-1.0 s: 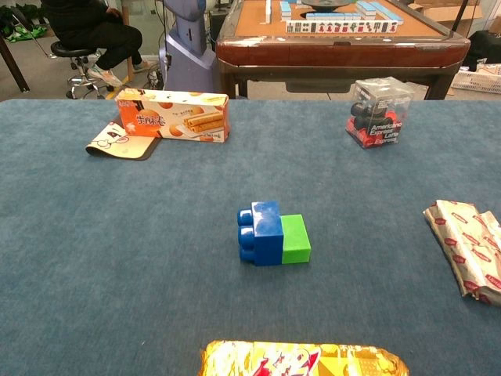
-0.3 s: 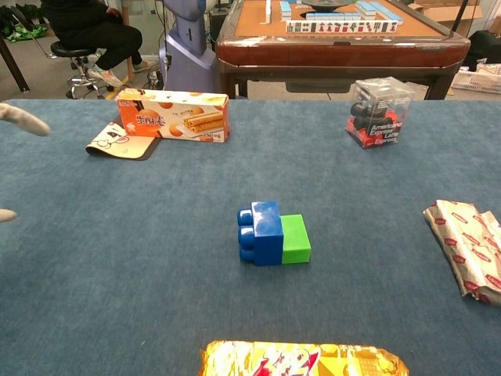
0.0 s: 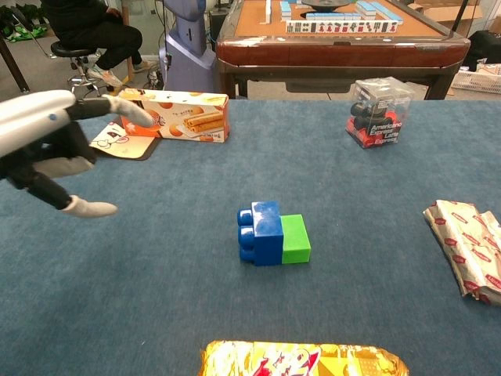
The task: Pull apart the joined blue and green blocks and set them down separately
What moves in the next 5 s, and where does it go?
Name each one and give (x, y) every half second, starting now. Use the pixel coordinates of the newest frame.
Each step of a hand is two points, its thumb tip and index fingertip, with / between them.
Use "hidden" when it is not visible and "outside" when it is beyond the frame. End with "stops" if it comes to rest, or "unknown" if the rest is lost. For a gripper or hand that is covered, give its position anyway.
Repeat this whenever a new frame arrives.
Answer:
blue toy block: (261, 233) (261, 233) (261, 233) (261, 233) (259, 225) (258, 222) (258, 224) (259, 224) (249, 201) (242, 164) (237, 132)
green toy block: (290, 239) (290, 239) (290, 239) (290, 239) (284, 237) (283, 237) (282, 238) (284, 237) (278, 209) (273, 166) (268, 127)
left robot hand: (115, 209)/(151, 123) (218, 237)/(259, 140) (261, 244)/(294, 154) (265, 248)/(294, 164) (252, 235)/(275, 164) (252, 238)/(276, 181) (251, 241)/(270, 193) (252, 241)/(267, 196) (246, 219)/(253, 173) (243, 181)/(238, 136) (240, 146)/(222, 107)
right robot hand: outside outside outside outside outside outside outside outside outside (488, 134)/(462, 61) (402, 114)/(377, 52)

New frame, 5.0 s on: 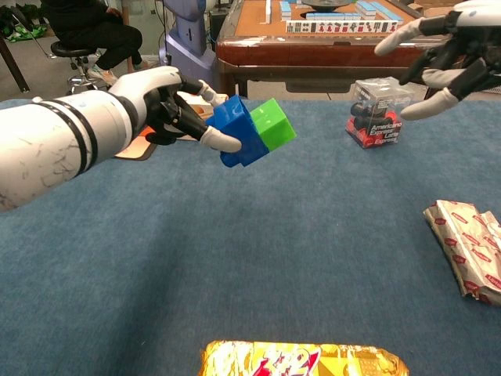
blue toy block: (237, 132) (234, 120) (233, 118) (234, 121) (233, 125) (231, 130) (219, 139) (199, 174) (192, 207) stops
green toy block: (268, 127) (265, 117) (264, 116) (265, 119) (263, 123) (261, 128) (272, 124) (317, 155) (358, 219) (392, 264) (392, 264)
left robot hand: (240, 146)/(222, 107) (238, 136)/(222, 93) (236, 136)/(221, 92) (238, 139)/(223, 94) (236, 143)/(223, 96) (234, 149)/(222, 101) (222, 159)/(209, 112) (194, 190)/(189, 134) (159, 211)/(163, 135) (95, 189)/(104, 106) outside
right robot hand: (402, 114)/(377, 52) (325, 121)/(306, 60) (308, 124)/(296, 66) (291, 132)/(284, 82) (275, 139)/(275, 99) (269, 143)/(273, 107) (280, 138)/(285, 102) (326, 159)/(314, 110) (374, 178)/(338, 107) (449, 146)/(406, 63) outside

